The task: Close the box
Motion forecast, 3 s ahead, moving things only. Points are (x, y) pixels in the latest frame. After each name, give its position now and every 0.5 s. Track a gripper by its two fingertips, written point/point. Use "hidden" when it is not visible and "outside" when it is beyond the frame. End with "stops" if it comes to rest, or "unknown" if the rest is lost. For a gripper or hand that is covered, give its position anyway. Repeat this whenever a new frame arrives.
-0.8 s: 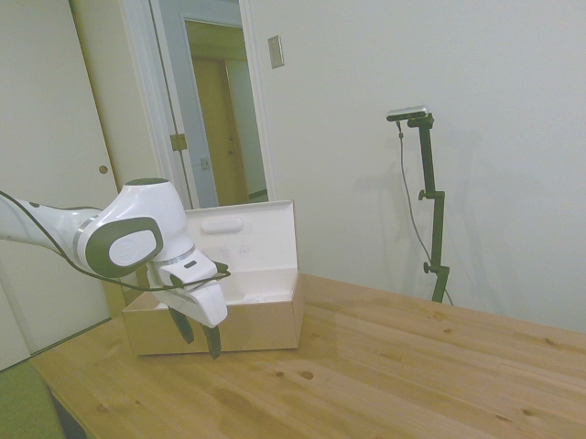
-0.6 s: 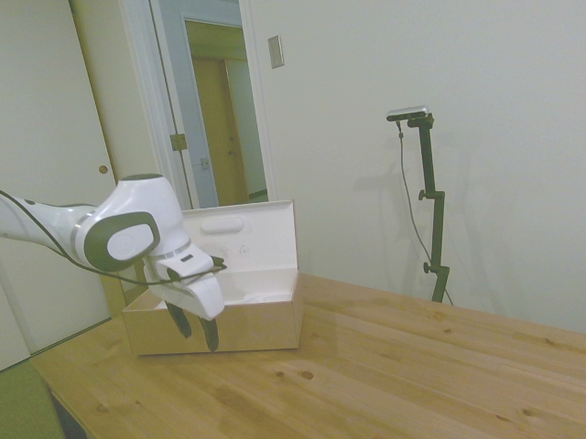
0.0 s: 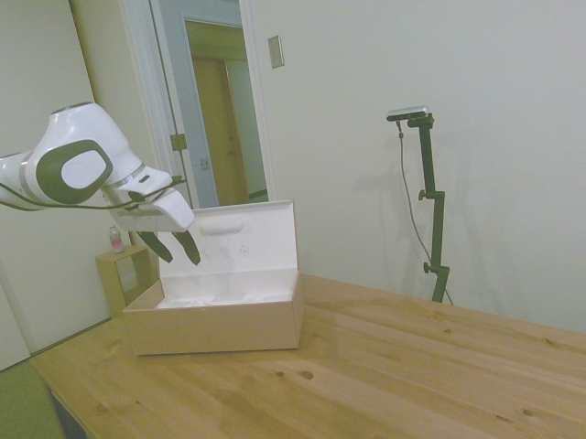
gripper: (196, 265)/(170, 263) (188, 217)/(162, 222) (193, 195)/(168, 204) (205, 186)/(181, 195) (217, 192)/(194, 202) (233, 207)/(211, 216) (206, 213)/(186, 216)

